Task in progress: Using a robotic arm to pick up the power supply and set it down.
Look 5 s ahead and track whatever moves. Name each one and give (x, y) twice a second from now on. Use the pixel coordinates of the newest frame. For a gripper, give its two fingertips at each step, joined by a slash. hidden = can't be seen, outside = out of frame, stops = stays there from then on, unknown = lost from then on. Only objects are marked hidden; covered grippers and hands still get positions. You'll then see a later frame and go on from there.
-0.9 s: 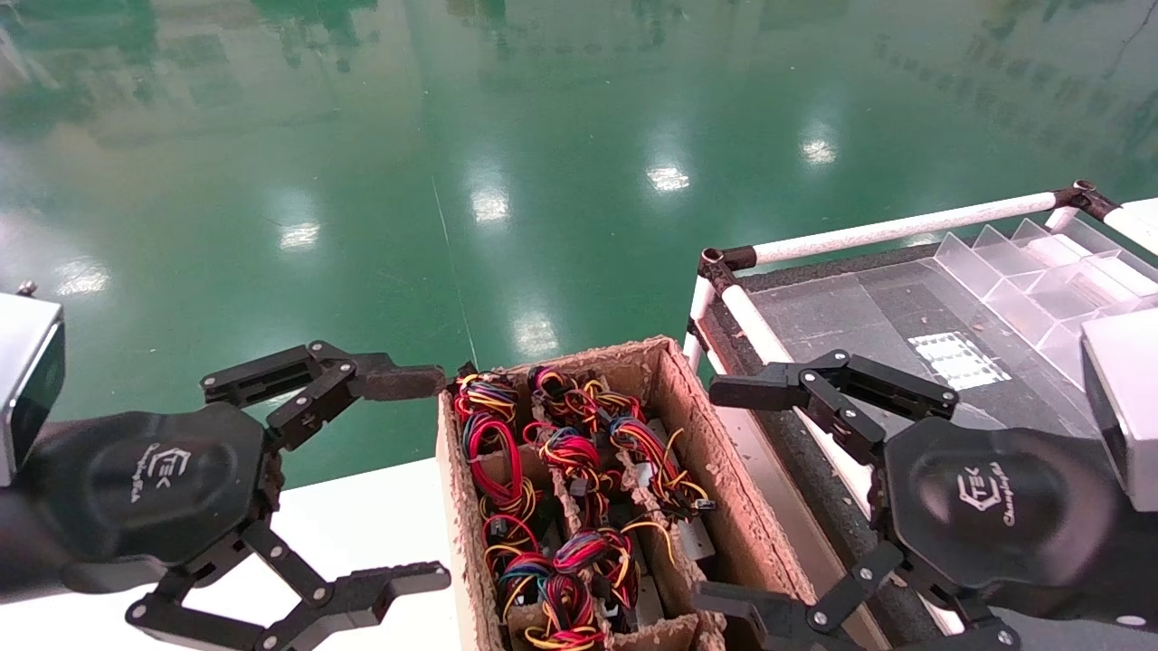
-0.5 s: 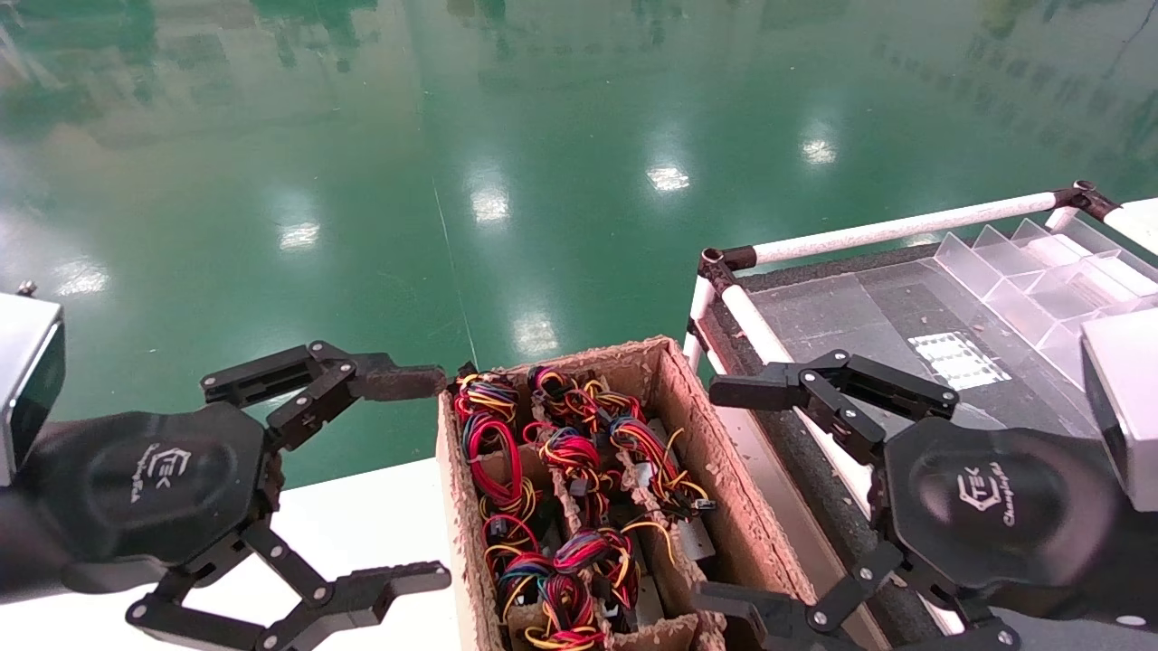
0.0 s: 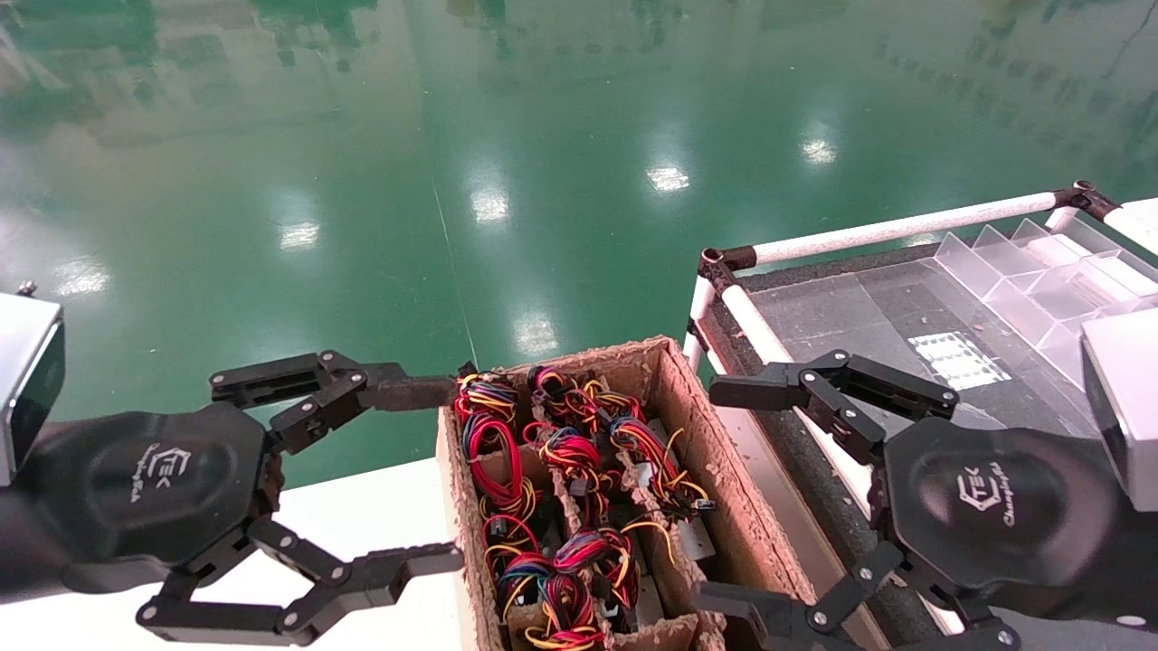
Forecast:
robot's left gripper: (448, 567)/(452, 388) (469, 526)/(469, 415) (479, 484)/(479, 449) (481, 472)/(480, 460) (479, 490)/(478, 444) (466, 534)/(466, 409) (445, 571)/(449, 386) (438, 581)/(444, 380) stops
robot's right gripper: (699, 592)/(708, 428) (699, 592)/(708, 428) (699, 592)/(708, 428) (699, 592)/(708, 428) (709, 540)/(725, 400) (697, 454)/(725, 372) (653, 478)/(677, 404) (635, 467)/(660, 402) (627, 463)/(644, 418) (629, 450)/(636, 433) (644, 410)/(646, 405)

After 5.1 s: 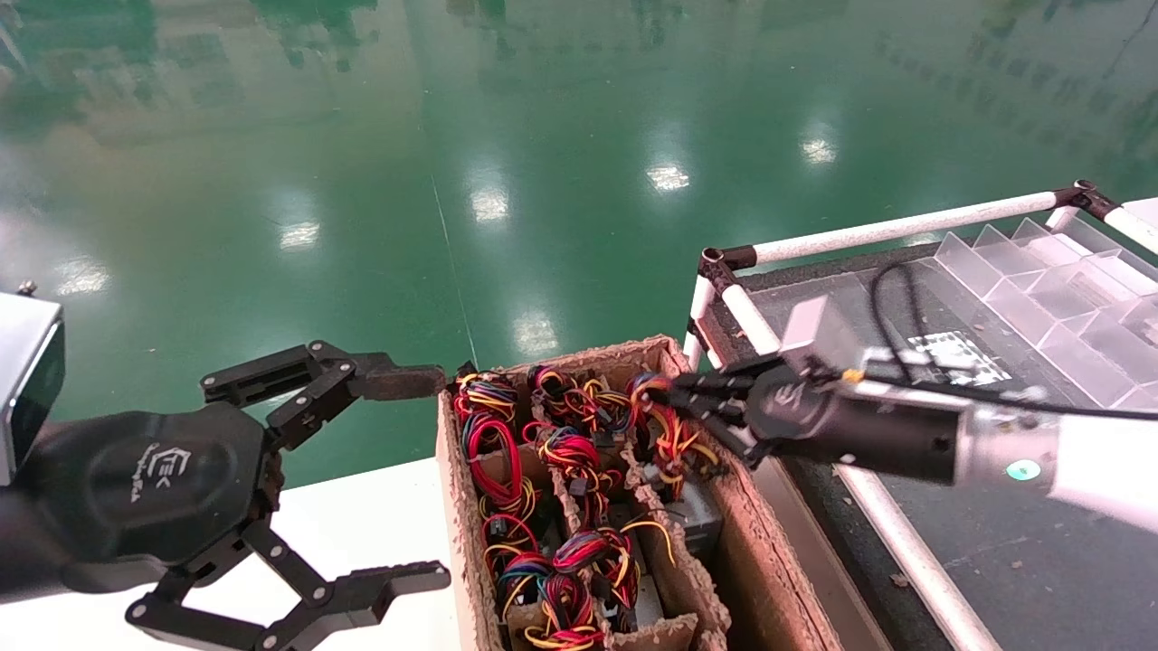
grey power supply with coloured cables: (677, 481) (693, 423) (729, 360) (787, 318) (847, 276) (858, 237) (793, 242) (774, 235) stops
robot's right gripper: (650, 393)/(652, 388) (692, 298)/(695, 293) (767, 209)/(770, 203) (841, 106)/(844, 100) (889, 107)/(893, 102) (854, 123)/(858, 118) (790, 121)/(794, 117) (760, 125)/(764, 121) (765, 138)/(770, 130) (767, 108)/(790, 88) (780, 39)/(829, 15)

